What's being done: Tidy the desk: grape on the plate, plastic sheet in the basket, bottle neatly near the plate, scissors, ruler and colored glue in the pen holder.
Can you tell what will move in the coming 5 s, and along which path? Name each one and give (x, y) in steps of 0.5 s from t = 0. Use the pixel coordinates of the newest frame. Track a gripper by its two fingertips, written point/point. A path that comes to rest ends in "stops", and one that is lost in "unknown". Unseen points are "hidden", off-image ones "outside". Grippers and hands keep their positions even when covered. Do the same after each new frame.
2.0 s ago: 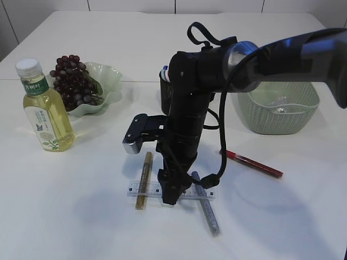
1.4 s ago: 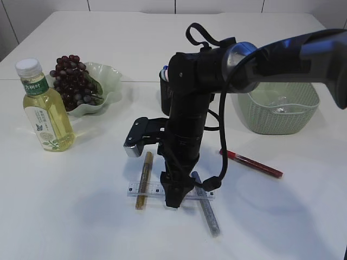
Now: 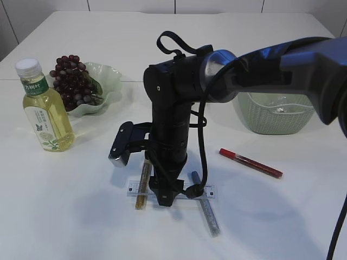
robot's right gripper: (166, 203)/(168, 177) (166, 203)/(168, 177) (165, 203)/(167, 178) (164, 203)/(166, 178) (162, 201)/(165, 176) (162, 201)/(165, 176) (162, 202)/(165, 176) (162, 202)/(164, 177) (162, 196)/(164, 182) (162, 195)/(164, 182) (162, 192)/(164, 179)

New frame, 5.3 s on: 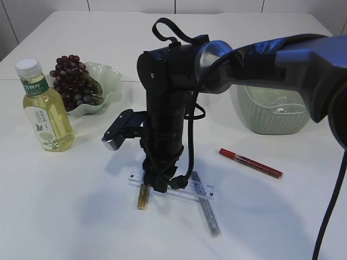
clear plastic ruler: (171, 184) (170, 169) (175, 151) (176, 122) (191, 55) (181, 25) (177, 26) (176, 38) (175, 47) (176, 55) (176, 65)
robot's right gripper: (161, 189)/(165, 177) (155, 168)/(166, 159) (157, 141)/(169, 132) (164, 123)/(176, 113) (182, 52)/(195, 44) (171, 11)/(185, 5) (165, 18)/(177, 14) (169, 33)/(180, 29) (170, 42)/(181, 38) (170, 46)/(182, 41) (171, 54)/(184, 49)

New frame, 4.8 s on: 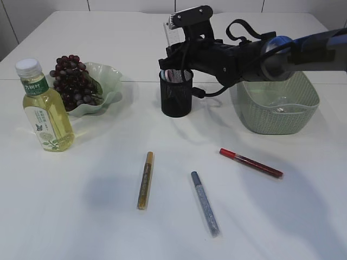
clear plastic ruler: (176, 60) (175, 72) (173, 82) stops
robot's right gripper: (171, 52)/(182, 48) (169, 54)/(186, 48) (179, 39)/(198, 34) (219, 88)/(241, 81) (230, 98)/(249, 86) (240, 145)/(249, 129) (250, 151)/(261, 140) (241, 151)/(251, 141) (243, 160)/(252, 148) (244, 165)/(253, 153) (244, 171)/(253, 159)

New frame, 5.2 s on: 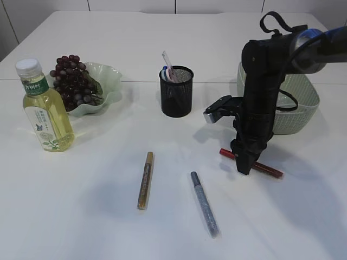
red glitter glue pen: (251, 163) (251, 164) (251, 165) (247, 164) (242, 158) (227, 129) (209, 94) (185, 31) (178, 31) (179, 38) (179, 42)
robot's right gripper: (244, 171)/(252, 159) (244, 171)/(252, 159) (245, 169)/(251, 161) (247, 167)/(251, 164) (237, 156)/(242, 154) (219, 140)/(225, 138) (205, 95)/(211, 93) (181, 34)/(186, 32) (172, 35)/(177, 33) (177, 42)/(182, 40) (177, 42)/(182, 40)

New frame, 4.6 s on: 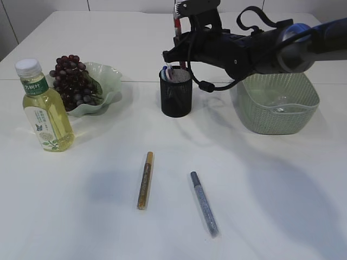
red glitter glue pen: (179, 40) (180, 43) (181, 57) (182, 76) (183, 86) stops
robot's right gripper: (177, 42)/(182, 40) (177, 45)/(182, 43) (173, 54)/(188, 48) (184, 52)/(201, 47) (213, 109)/(229, 105) (207, 119)/(223, 116) (208, 178)/(227, 175) (194, 179)/(212, 175) (191, 189)/(207, 185) (189, 185)/(204, 181) (191, 187)/(206, 183)

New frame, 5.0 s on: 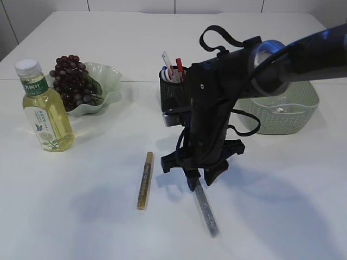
robot's right gripper: (191, 186)/(206, 182) (192, 189)/(207, 184) (192, 192)/(208, 188) (192, 193)/(208, 188) (188, 189)/(204, 185) (192, 193)/(207, 188) (193, 194)/(206, 190) (194, 194)/(206, 190) (194, 194)/(206, 190) (193, 195)/(206, 191) (196, 194)/(202, 192)

